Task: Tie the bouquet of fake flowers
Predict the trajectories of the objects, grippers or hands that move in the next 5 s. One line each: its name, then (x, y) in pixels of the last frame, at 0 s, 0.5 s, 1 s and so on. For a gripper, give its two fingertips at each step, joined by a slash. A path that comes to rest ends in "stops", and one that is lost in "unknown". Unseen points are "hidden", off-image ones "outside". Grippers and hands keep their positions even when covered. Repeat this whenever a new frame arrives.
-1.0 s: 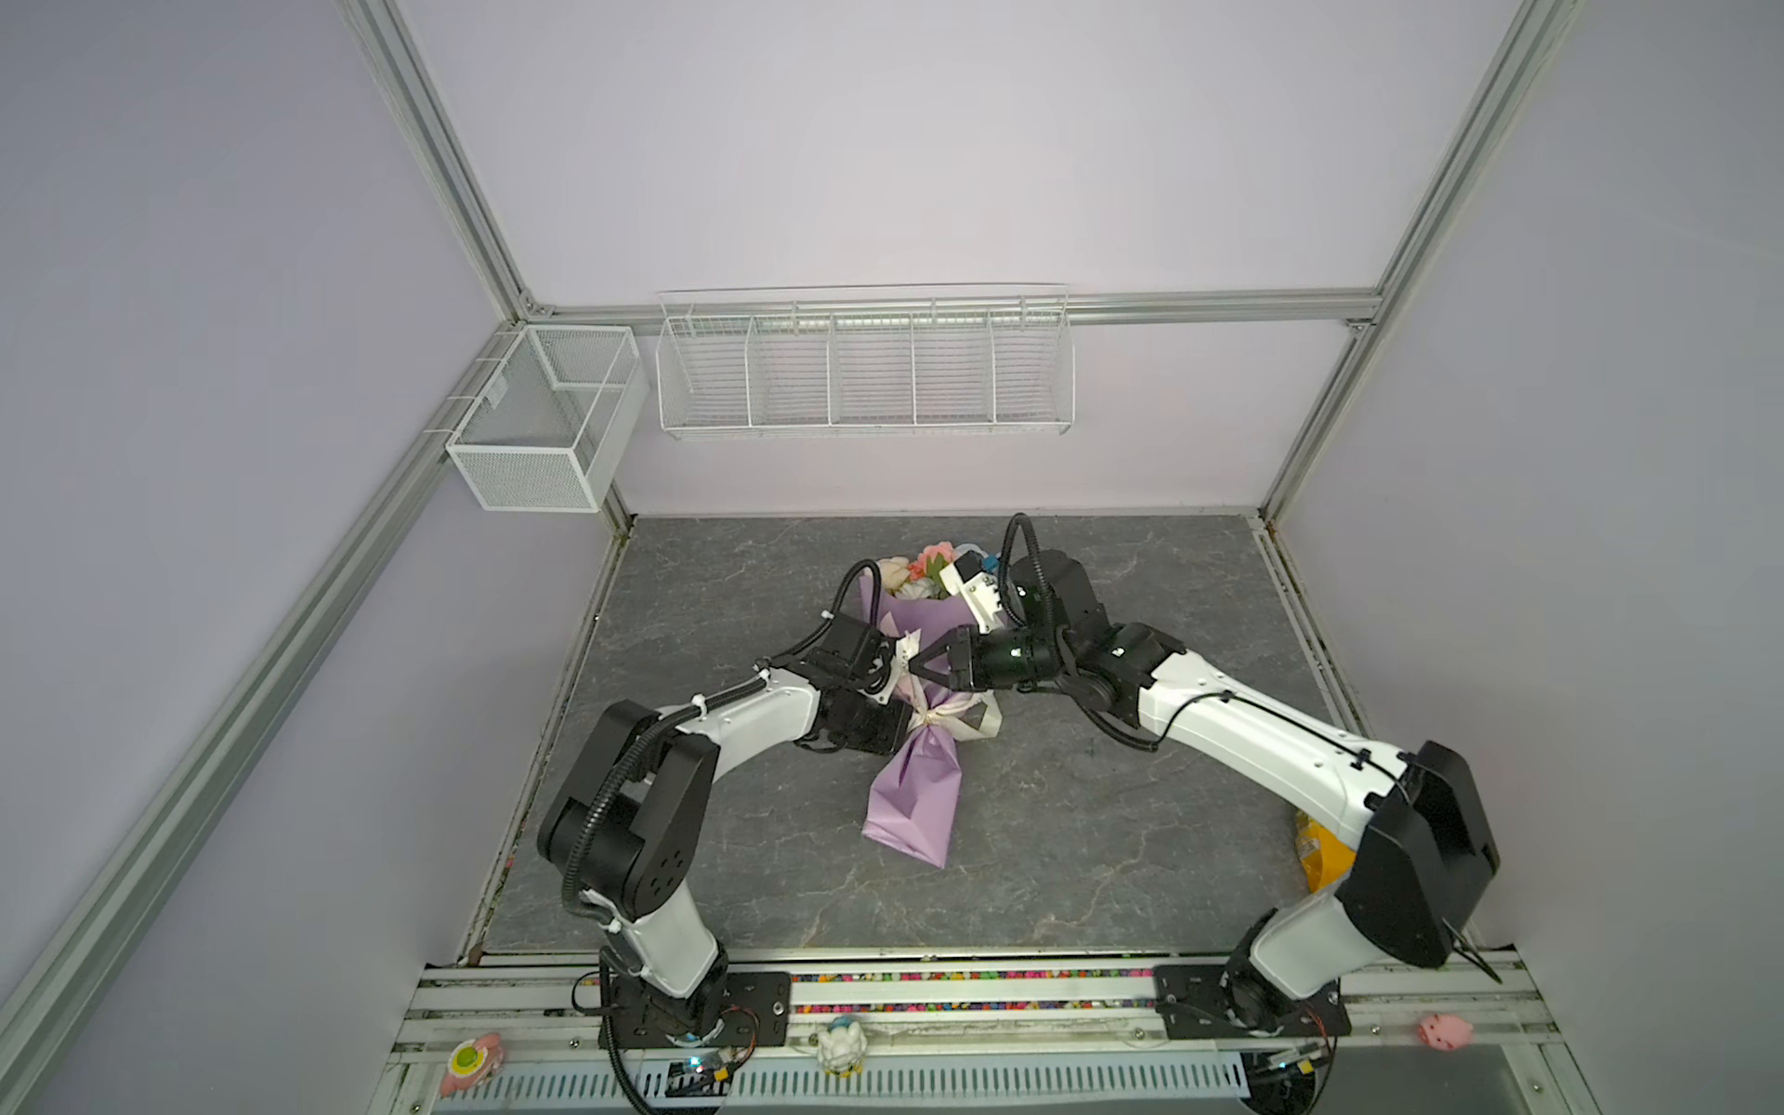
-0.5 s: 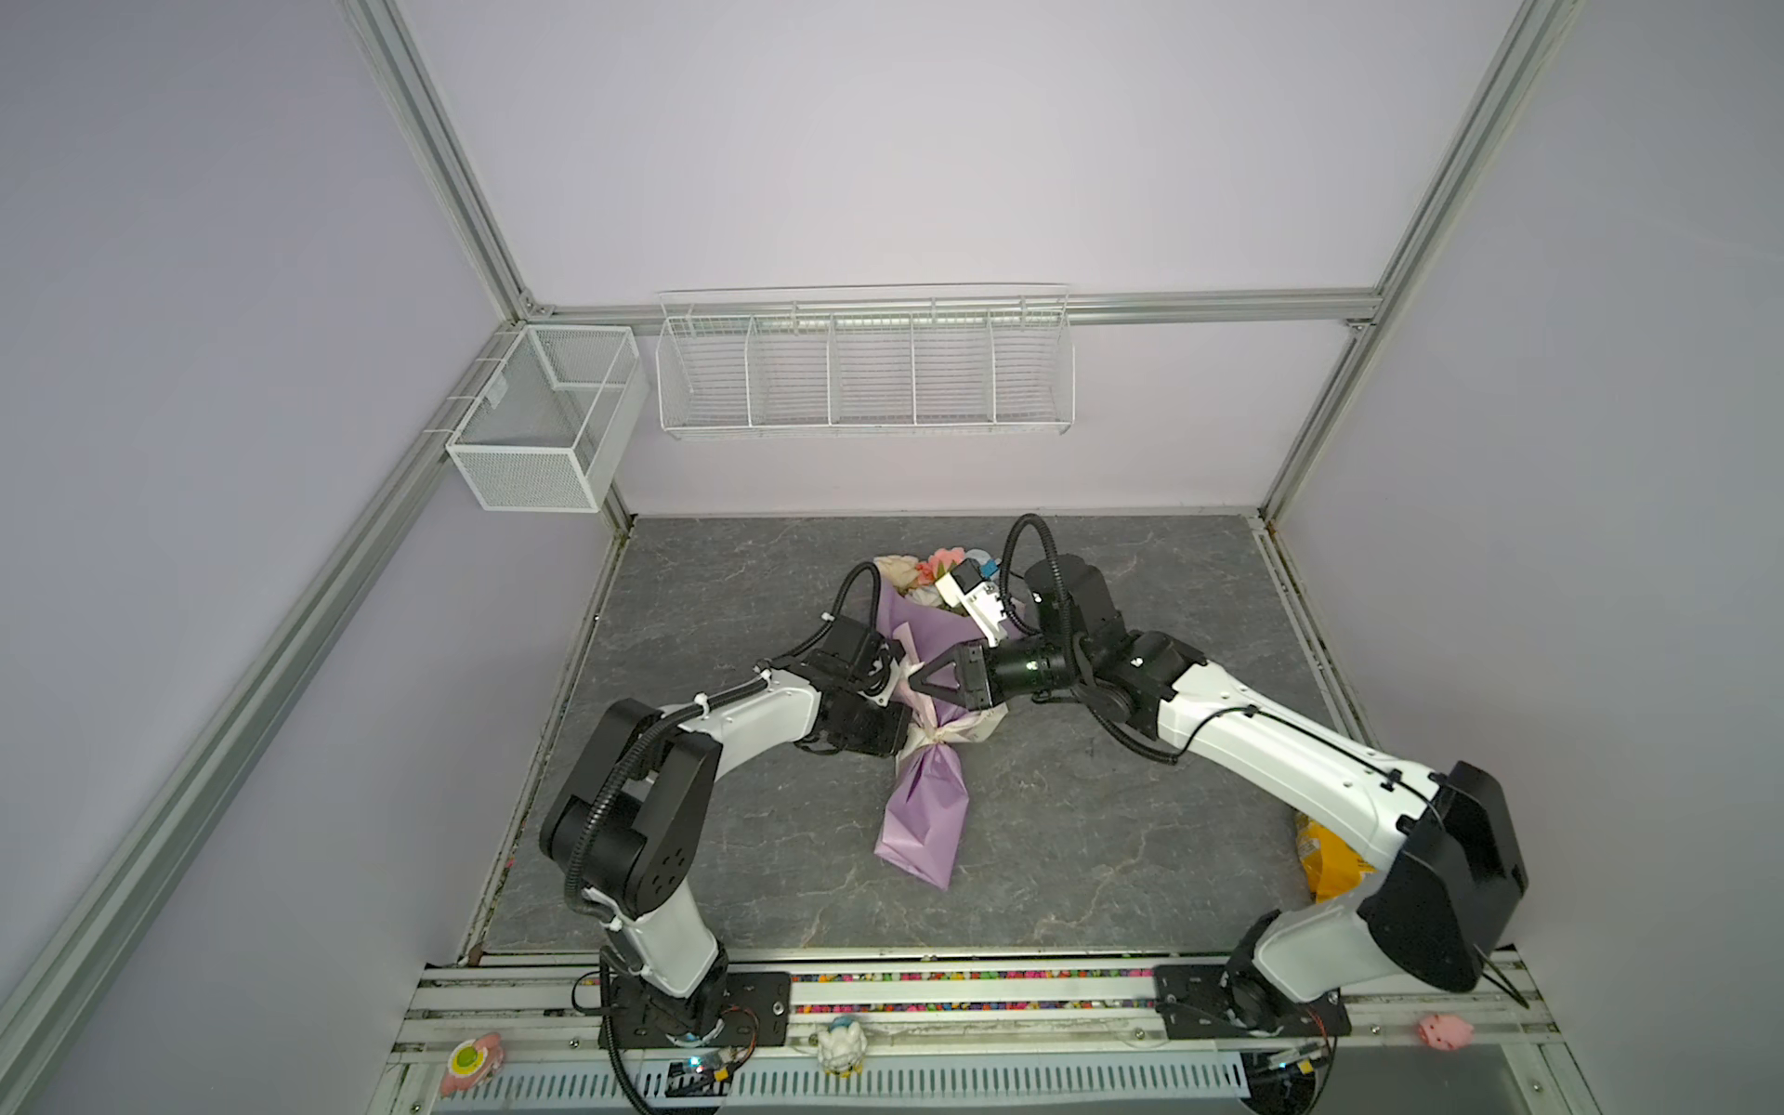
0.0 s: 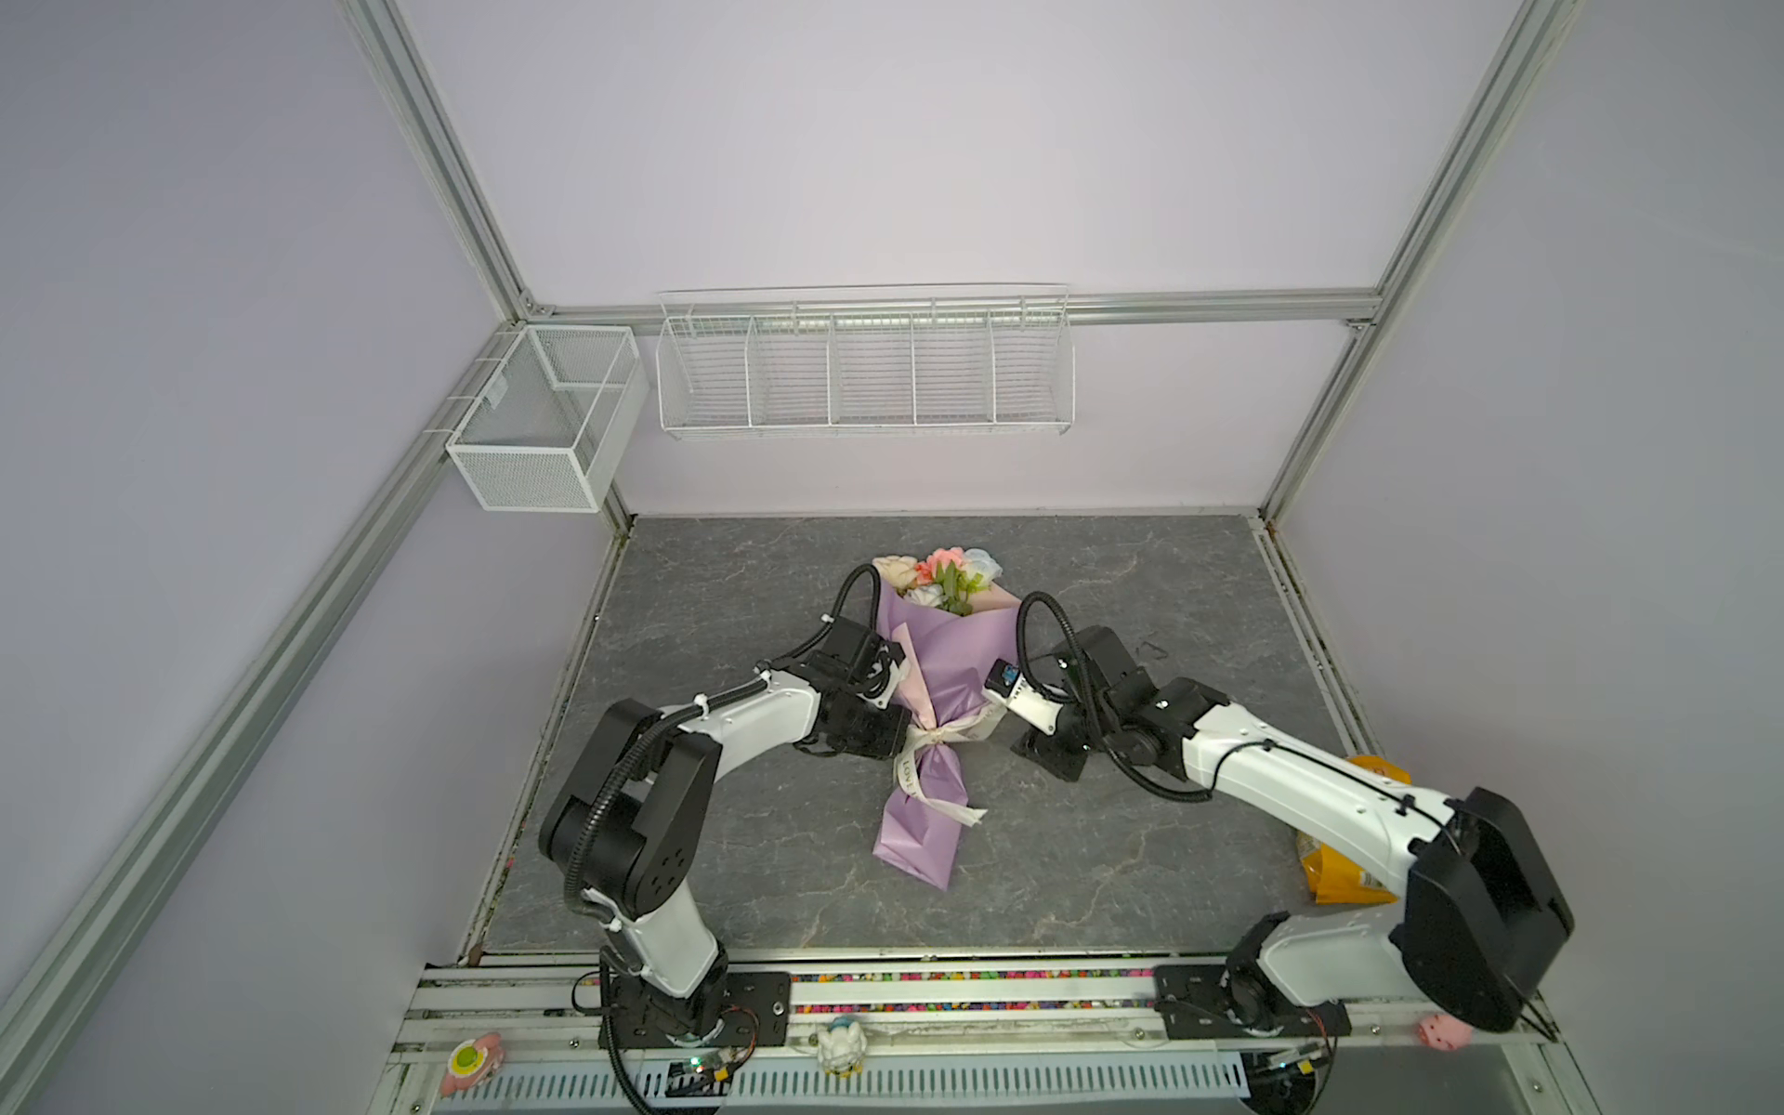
left gripper: (914, 728)/(911, 741) (914, 733)/(911, 747) (907, 730)/(903, 746) (900, 728)/(895, 744) (891, 716)/(885, 737) (881, 705)/(875, 730) (876, 726)/(873, 752) (892, 734)/(889, 750) (926, 749)/(923, 763) (954, 756)/(952, 768) (899, 719)/(893, 746)
right gripper: (1006, 733)/(1015, 750) (962, 728)/(964, 741) (962, 722)/(964, 735) (962, 716)/(964, 728) (958, 718)/(966, 732) (953, 719)/(967, 736) (932, 749)/(943, 767) (1020, 773)/(1033, 794) (968, 746)/(977, 764) (982, 765)/(989, 780) (990, 778)/(998, 794)

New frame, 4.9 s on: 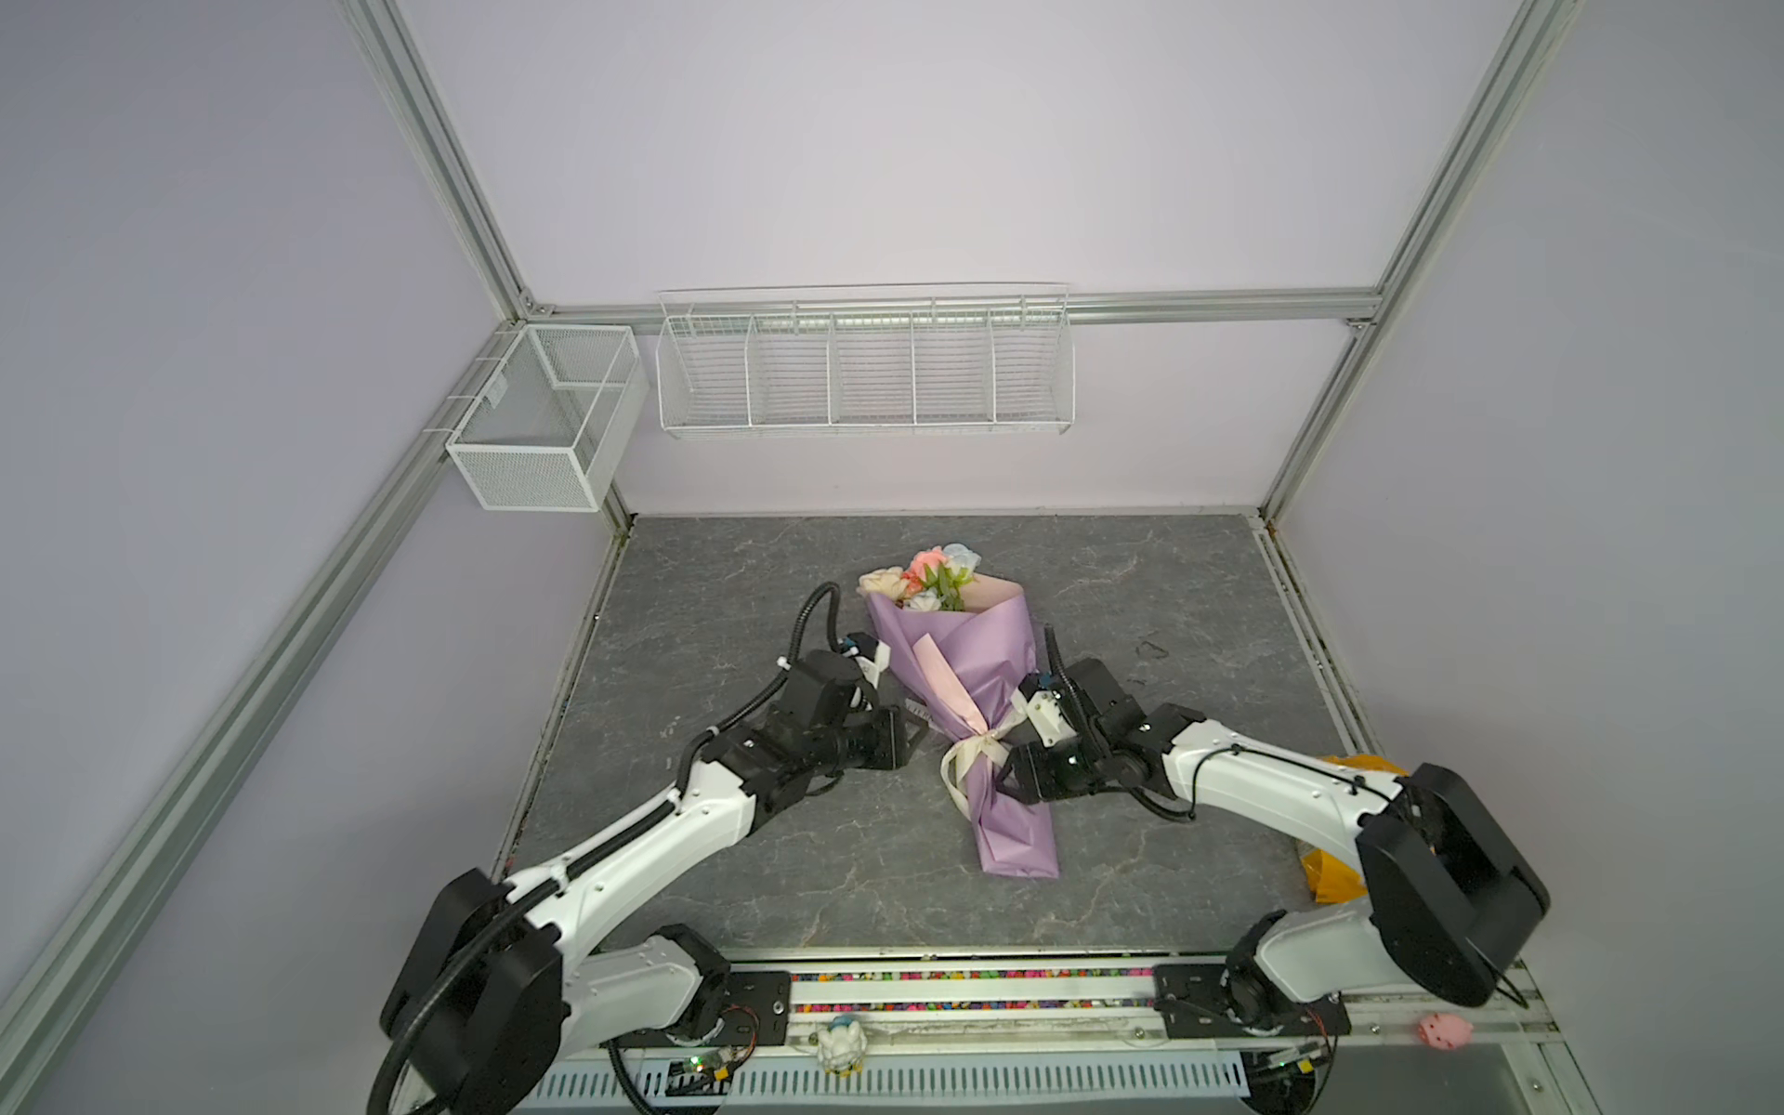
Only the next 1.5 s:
left gripper: (926, 725)/(917, 750) (832, 700)/(830, 732) (783, 692)/(785, 724) (752, 694)/(756, 724)
right gripper: (995, 775)/(1003, 792) (1015, 745)/(1022, 770) (1102, 687)/(1106, 720) (1154, 686)/(1155, 714)

